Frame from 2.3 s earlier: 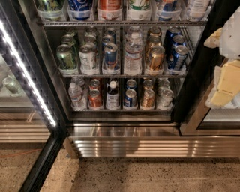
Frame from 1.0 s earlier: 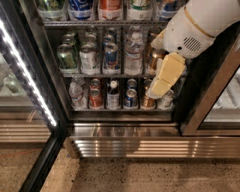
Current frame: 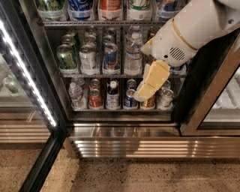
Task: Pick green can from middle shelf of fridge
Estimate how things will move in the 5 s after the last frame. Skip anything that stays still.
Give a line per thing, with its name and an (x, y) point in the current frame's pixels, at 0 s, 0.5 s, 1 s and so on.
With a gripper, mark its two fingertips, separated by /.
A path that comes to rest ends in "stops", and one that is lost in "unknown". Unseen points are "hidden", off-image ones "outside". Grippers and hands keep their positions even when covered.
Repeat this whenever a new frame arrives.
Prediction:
robot gripper: (136, 98)/(141, 49) (123, 104)/(127, 55) (119, 106)/(123, 57) (104, 110)/(113, 62) (87, 112)/(99, 65) (80, 112)/(93, 65) (76, 112)/(91, 66) (68, 104)/(88, 59) (60, 96)/(78, 54) (55, 86)/(73, 46) (52, 79)/(68, 46)

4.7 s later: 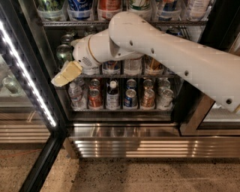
robot gripper: (53, 83)/(71, 43) (52, 78)/(66, 48) (51, 73)/(61, 53) (49, 78)/(64, 44) (50, 82)/(66, 43) (53, 83)/(67, 43) (54, 81)/(68, 41) (50, 76)/(63, 36) (46, 71)/(59, 33) (46, 74)/(61, 37) (47, 76)/(63, 39)

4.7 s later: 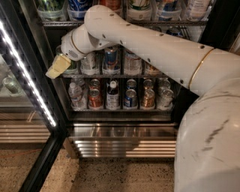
robot gripper: (47, 75)/(62, 38) (48, 77)/(64, 40) (47, 78)/(64, 42) (47, 79)/(64, 43) (46, 81)/(64, 44) (45, 83)/(64, 46) (46, 82)/(65, 47) (48, 77)/(65, 50) (52, 70)/(65, 53) (54, 66)/(65, 54) (54, 66)/(65, 54)

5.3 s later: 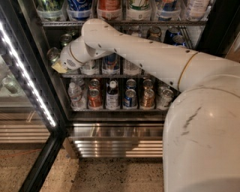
green can: (61, 60) (61, 59) (59, 56) (59, 55) (58, 55) (60, 52) (67, 52) (75, 58) (82, 65) (85, 66) (84, 67)
green can: (69, 47) (69, 49) (68, 54) (67, 56) (67, 57) stops
green can: (74, 39) (73, 40) (72, 45) (71, 46) hidden hidden (71, 47) stops
robot gripper: (54, 66)/(64, 54) (53, 64)/(63, 51) (50, 62)/(61, 46) (50, 61)/(60, 45) (49, 61)/(60, 44) (51, 57)/(62, 40) (60, 56)/(71, 38) (67, 62)/(79, 44) (75, 68)/(87, 50) (77, 69)/(90, 51) (75, 69)/(89, 50)

